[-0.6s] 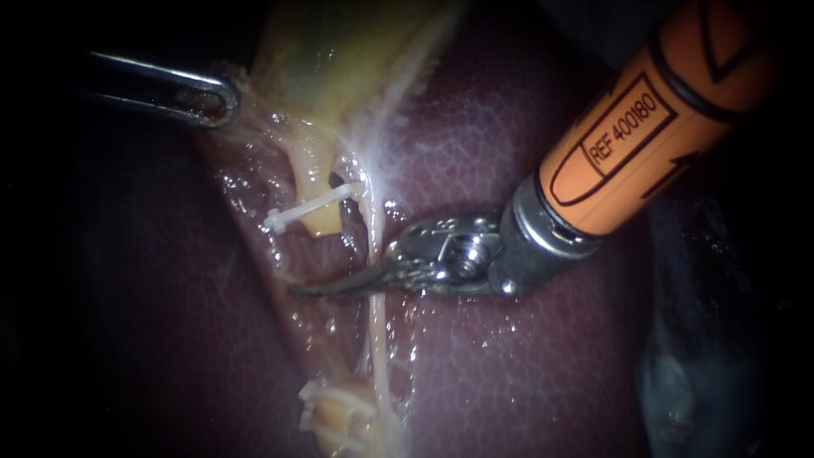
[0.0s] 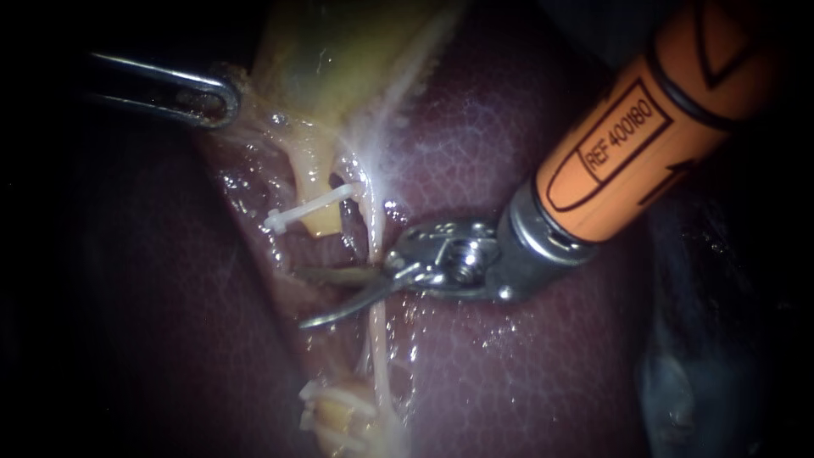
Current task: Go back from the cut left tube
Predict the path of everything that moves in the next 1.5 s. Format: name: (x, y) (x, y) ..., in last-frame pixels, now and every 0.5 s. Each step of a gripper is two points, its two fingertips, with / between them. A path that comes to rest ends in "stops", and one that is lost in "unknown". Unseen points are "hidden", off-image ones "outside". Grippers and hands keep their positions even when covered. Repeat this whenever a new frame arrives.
yellow-green gallbladder with clipped duct: (341, 87) (341, 87) (346, 89) (365, 97)
left gripper: (237, 104)/(234, 94) (238, 106)/(235, 96) (247, 113)/(245, 102) (285, 136)/(284, 125)
right gripper: (291, 272)/(299, 326) (404, 246)/(407, 328) (499, 217)/(497, 301) (501, 218)/(499, 302)

